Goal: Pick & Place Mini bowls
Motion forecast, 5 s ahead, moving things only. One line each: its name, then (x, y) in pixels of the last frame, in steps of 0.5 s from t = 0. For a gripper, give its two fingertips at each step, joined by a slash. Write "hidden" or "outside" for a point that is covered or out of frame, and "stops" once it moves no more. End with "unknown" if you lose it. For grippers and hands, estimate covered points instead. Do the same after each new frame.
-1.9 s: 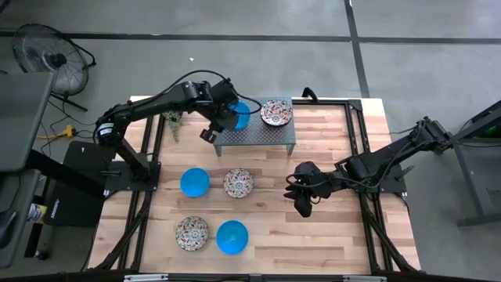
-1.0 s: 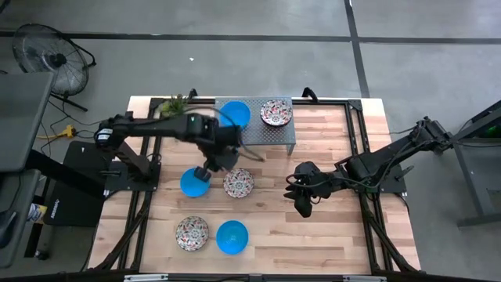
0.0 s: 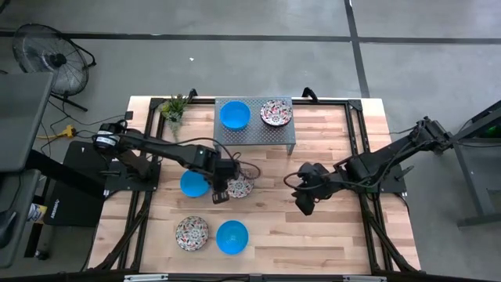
floral patterned bowl: (239, 183) (239, 183) (239, 183) (239, 183) (238, 184) (238, 188) (244, 194) (256, 192) (262, 190) stops
robot's left gripper: (224, 183)/(225, 187) (223, 174)/(225, 178) (223, 173)/(226, 177) (223, 175)/(226, 179) (224, 176)/(228, 179) (225, 182)/(228, 186) (236, 187)/(236, 188) (252, 185)/(252, 186) (254, 179)/(254, 179) (256, 180)/(257, 181) (259, 179)/(259, 180)
robot's right gripper: (292, 195)/(294, 191) (298, 194)/(301, 190) (299, 194)/(302, 189) (299, 194)/(302, 189) (298, 193)/(302, 189) (298, 194)/(301, 190) (298, 196)/(301, 191) (286, 202)/(289, 198) (275, 196)/(279, 193) stops

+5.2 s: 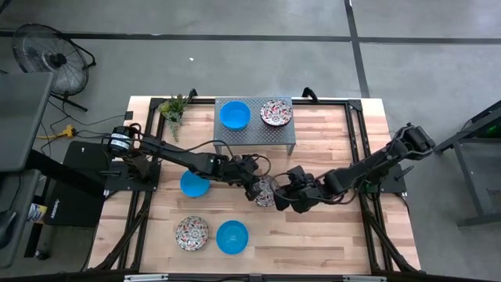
floral patterned bowl: (264, 191) (265, 192) (265, 193) (268, 191) (270, 194) (268, 193) (271, 196) (277, 196) (288, 172) (299, 143) (296, 118)
robot's left gripper: (259, 179)/(259, 179) (260, 179)/(260, 180) (262, 180)/(262, 180) (263, 181)/(263, 181) (262, 184)/(262, 187) (261, 175)/(260, 184) (253, 159)/(250, 168) (232, 156)/(228, 165) (224, 150)/(222, 160) (214, 153)/(212, 164) (211, 142)/(211, 154)
robot's right gripper: (276, 190)/(280, 188) (273, 191)/(280, 187) (272, 187)/(282, 185) (275, 188)/(278, 187) (276, 190)/(277, 190) (275, 190)/(276, 189) (279, 193)/(280, 193) (282, 193)/(284, 192) (297, 175)/(298, 174) (304, 141)/(305, 141) (299, 121)/(299, 121)

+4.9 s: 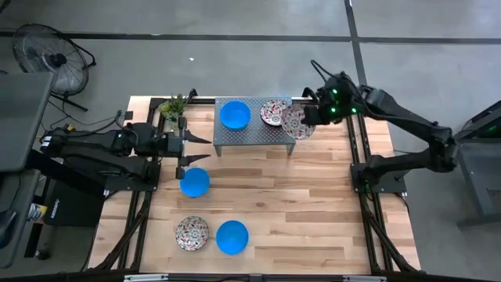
floral patterned bowl: (298, 121) (287, 106) (283, 106) (279, 107) (277, 107) stops
robot's left gripper: (211, 144)/(211, 155) (202, 141)/(201, 152) (187, 146)/(185, 157) (185, 149)/(183, 160) stops
robot's right gripper: (301, 123)/(302, 123) (291, 107)/(292, 107) (281, 104)/(283, 104) (288, 109)/(289, 110) (288, 109)/(290, 110) (282, 113)/(284, 114) (282, 111)/(283, 111) (284, 112)/(286, 112) (282, 112)/(286, 112) (280, 112)/(286, 113) (281, 108)/(286, 109)

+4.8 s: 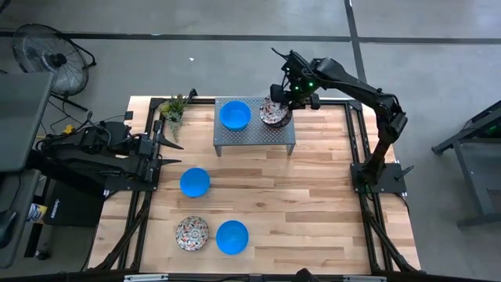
robot's right gripper: (280, 109)/(286, 110) (284, 110)/(290, 111) (287, 106)/(293, 107) (285, 105)/(290, 103) (283, 110)/(283, 110) (283, 110)/(283, 110) (282, 109)/(282, 109) (272, 109)/(272, 109) (271, 137)/(271, 137) (267, 168)/(267, 168) (258, 194)/(258, 194)

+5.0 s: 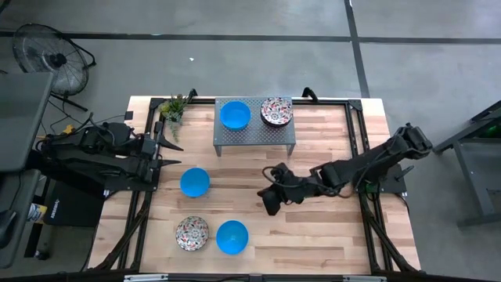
blue plastic bowl: (233, 237) (233, 237) (233, 237) (233, 237) (233, 237) (233, 237) (233, 237) (233, 237) (233, 237) (233, 237) (222, 241)
robot's left gripper: (185, 151)/(182, 162) (195, 165)/(192, 175) (209, 197)/(206, 205) (219, 213)/(216, 222) (224, 214)/(223, 223) (227, 218)/(225, 227) (225, 218)/(224, 227) (226, 220)/(224, 229) (226, 220)/(225, 230) (228, 221)/(227, 229) (226, 226)/(226, 226)
robot's right gripper: (258, 194)/(258, 194) (269, 200)/(269, 200) (282, 200)/(282, 200) (283, 199)/(283, 199) (284, 199)/(284, 199) (286, 200)/(286, 200) stops

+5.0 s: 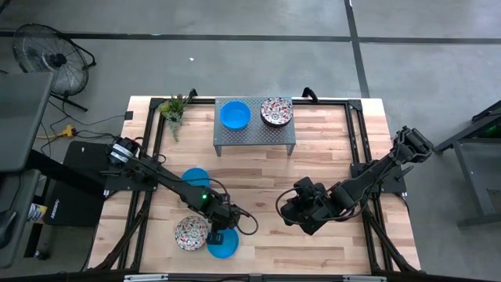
blue plastic bowl: (222, 241) (227, 241) (232, 221) (229, 180) (227, 140) (224, 110) (231, 103) (233, 107) (233, 109) stops
robot's left gripper: (226, 226)/(226, 226) (233, 225)/(233, 225) (239, 205)/(239, 205) (240, 177)/(240, 177) (231, 122)/(231, 122) (221, 92)/(221, 92) (227, 88)/(227, 88) (231, 97)/(231, 97) (230, 97)/(230, 97) (231, 100)/(231, 100) (232, 102)/(232, 102)
robot's right gripper: (288, 201)/(288, 201) (288, 202)/(288, 202) (295, 206)/(295, 206) (297, 208)/(297, 208) (297, 207)/(297, 207) (296, 207)/(296, 207) stops

